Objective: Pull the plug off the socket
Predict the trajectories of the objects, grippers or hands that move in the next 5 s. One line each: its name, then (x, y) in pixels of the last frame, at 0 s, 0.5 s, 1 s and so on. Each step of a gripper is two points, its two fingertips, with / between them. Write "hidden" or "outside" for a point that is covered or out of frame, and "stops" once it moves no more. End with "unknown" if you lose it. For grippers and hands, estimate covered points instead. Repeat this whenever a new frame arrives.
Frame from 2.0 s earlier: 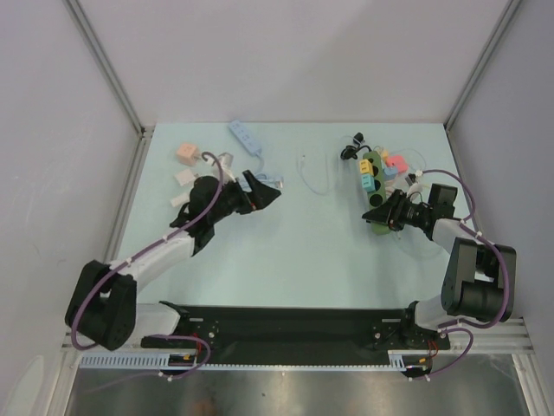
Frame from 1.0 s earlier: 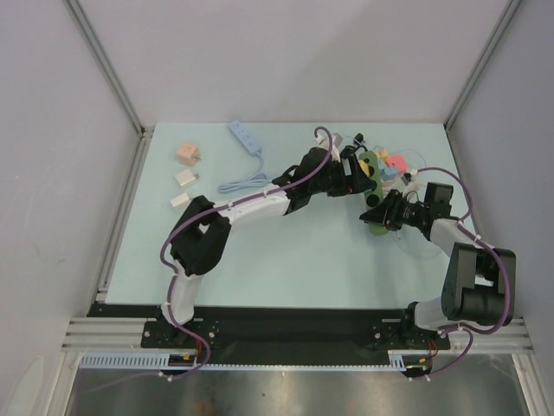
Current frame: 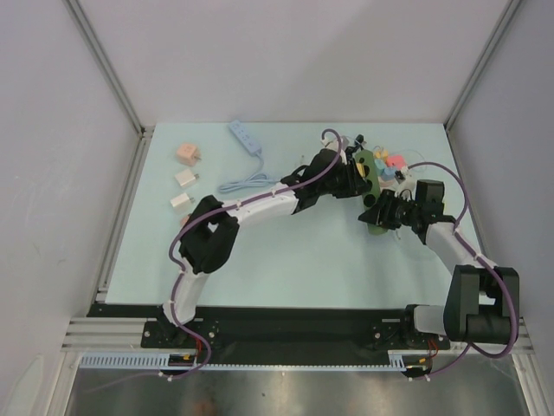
green power strip: (371, 192) (377, 190) (384, 188) (384, 188) (383, 188) (382, 187) (382, 187) (377, 189) (375, 188) stops
teal plug: hidden hidden (371, 181) (372, 180) (371, 179) (373, 180) (373, 180) hidden hidden hidden (353, 186)
yellow plug: (357, 170) (363, 168) (370, 165) (370, 165) (370, 164) (370, 163) (370, 163) (365, 167) (363, 166) (359, 166) (357, 170)
robot's left gripper: (360, 189)/(368, 188) (351, 192)/(359, 190) (369, 197)/(369, 197) (348, 188)/(362, 186) (358, 188)/(376, 185) (369, 180)/(382, 178) (372, 181)/(381, 180) (365, 182)/(374, 181) (354, 188)/(362, 187) (361, 184)/(371, 183) (351, 192)/(358, 191)
robot's right gripper: (361, 217)/(367, 218) (356, 218)/(362, 218) (377, 212)/(384, 215) (372, 213)/(378, 215) (369, 212)/(374, 214) (368, 212)/(373, 214) (368, 211)/(373, 213) (367, 214)/(374, 216) (361, 218)/(367, 219) (365, 213)/(372, 214) (360, 218)/(367, 218)

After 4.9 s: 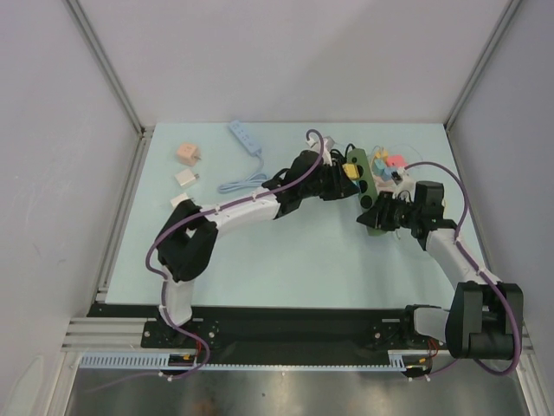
green power strip: (367, 192) (395, 189) (384, 189) (382, 189) (380, 189) (380, 189) (376, 190) (371, 192) stops
teal plug: (353, 185) (351, 186) (254, 207) hidden (202, 214) (203, 216) hidden hidden (203, 216) stops
yellow plug: (351, 171) (382, 166) (372, 166) (369, 166) (366, 166) (366, 166) (362, 168) (357, 171) stops
robot's left gripper: (351, 191)/(359, 190) (348, 190)/(354, 189) (253, 212)/(259, 208) (206, 214)/(212, 209) (196, 213)/(207, 206) (188, 197)/(205, 186) (265, 192)/(284, 188) (337, 167)/(357, 164) (350, 172)/(364, 169) (352, 172)/(363, 170) (355, 177)/(363, 175)
robot's right gripper: (360, 218)/(367, 219) (381, 212)/(389, 214) (373, 213)/(378, 215) (370, 214)/(375, 215) (369, 214)/(374, 216) (369, 214)/(374, 216) (366, 216)/(370, 217) (362, 218)/(367, 219) stops

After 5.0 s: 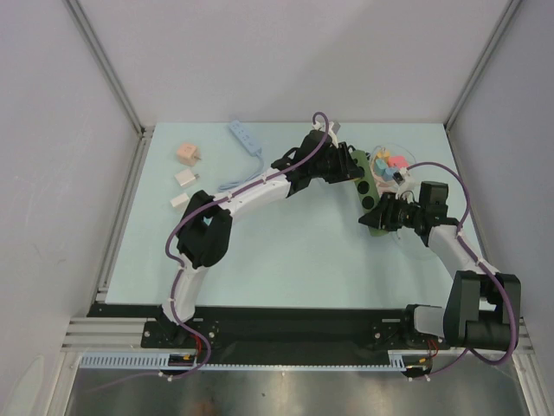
green power strip: (369, 192) (358, 201) (364, 210) (368, 212) (372, 210) (384, 211) (381, 211) (380, 211) (379, 211) (379, 211) (374, 211)
yellow plug: (354, 174) hidden (358, 189) (359, 189) (357, 185) (342, 186) (285, 196) (233, 212) (204, 228) (199, 234) (198, 234)
robot's left gripper: (354, 177)/(363, 175) (352, 181)/(360, 180) (358, 191)/(364, 191) (359, 192)/(366, 192) (357, 191)/(364, 190) (350, 182)/(356, 181) (298, 196)/(305, 195) (225, 216)/(230, 212) (202, 226)/(207, 221) (193, 239)/(204, 223) (190, 224)/(207, 205)
robot's right gripper: (360, 219)/(365, 219) (354, 215)/(369, 213) (350, 216)/(363, 217) (358, 212)/(364, 213) (359, 211)/(365, 211) (376, 209)/(384, 211) (372, 209)/(378, 211) (369, 210)/(374, 211) (369, 210)/(374, 211) (369, 210)/(374, 211) (365, 212)/(369, 212)

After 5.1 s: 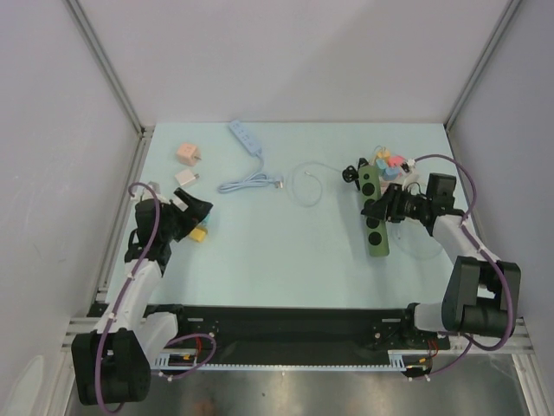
green power strip: (373, 211) (348, 166) (335, 143) (338, 128) (336, 132) (330, 140) (326, 141) (326, 136) (319, 144) (319, 141) (321, 147)
robot's left gripper: (192, 222)/(210, 205) (210, 222)/(225, 210) (212, 216)/(227, 207) (213, 215)/(227, 206) (214, 216)/(228, 206) (215, 217)/(228, 206) (215, 217)/(229, 206) (216, 217)/(229, 206) (217, 219)/(229, 207) (219, 220)/(231, 207) (235, 220)/(249, 212)
robot's right gripper: (362, 211)/(367, 211) (334, 167)/(338, 167) (319, 134)/(323, 134) (333, 128)/(339, 122) (331, 136)/(334, 128) (325, 148)/(327, 138) (324, 149)/(329, 131) (331, 141)/(333, 137) (323, 148)/(325, 144) (322, 145)/(326, 142) (330, 140)/(346, 129)

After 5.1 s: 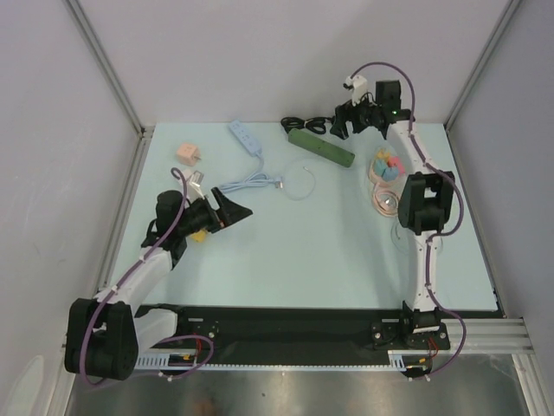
round pink socket with colourful plugs: (389, 168) (389, 168) (389, 168) (389, 168) (389, 168) (385, 171) (375, 182) (337, 225) (317, 247) stops
thin yellow cable: (422, 203) (422, 203) (422, 203) (422, 203) (422, 203) (422, 204) (415, 209) (375, 230) (350, 242) (346, 242) (349, 236)
robot's left gripper: (237, 218)/(251, 211) (229, 206)/(247, 207) (224, 216)/(244, 220) (223, 218)/(243, 221) (223, 219)/(243, 222) (223, 223)/(243, 226) (229, 221)/(247, 225) (247, 226)/(263, 231) (268, 243)/(288, 247) (278, 243)/(301, 245) (279, 231)/(303, 233)
robot's right gripper: (331, 132)/(348, 120) (382, 154)/(403, 146) (388, 187)/(410, 182) (386, 175)/(403, 172) (382, 175)/(401, 169) (385, 175)/(395, 172) (376, 183)/(385, 177) (341, 225)/(344, 213) (329, 257)/(329, 244) (325, 254)/(325, 240) (330, 250)/(331, 237)

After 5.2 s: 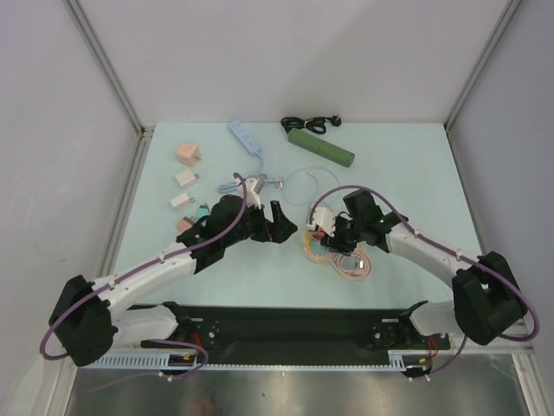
thin yellow cable: (351, 234) (353, 229) (353, 226) (353, 226) (353, 226) (352, 226) (349, 217) (343, 201) (339, 194) (345, 211) (346, 218)
robot's left gripper: (272, 223)/(296, 227) (261, 227)/(285, 232) (288, 244)/(310, 261) (281, 240)/(304, 257) (276, 243)/(299, 260) (275, 244)/(298, 261) (269, 243)/(293, 258) (269, 249)/(294, 262) (267, 248)/(292, 259) (274, 238)/(299, 248) (283, 228)/(305, 247)
robot's right gripper: (330, 249)/(332, 236) (343, 238)/(350, 212) (360, 238)/(368, 225) (353, 248)/(358, 244) (358, 245)/(364, 239) (359, 246)/(363, 243) (377, 227)/(377, 227) (357, 178)/(357, 178) (346, 156)/(346, 156) (350, 160)/(367, 159) (348, 218)/(356, 194)

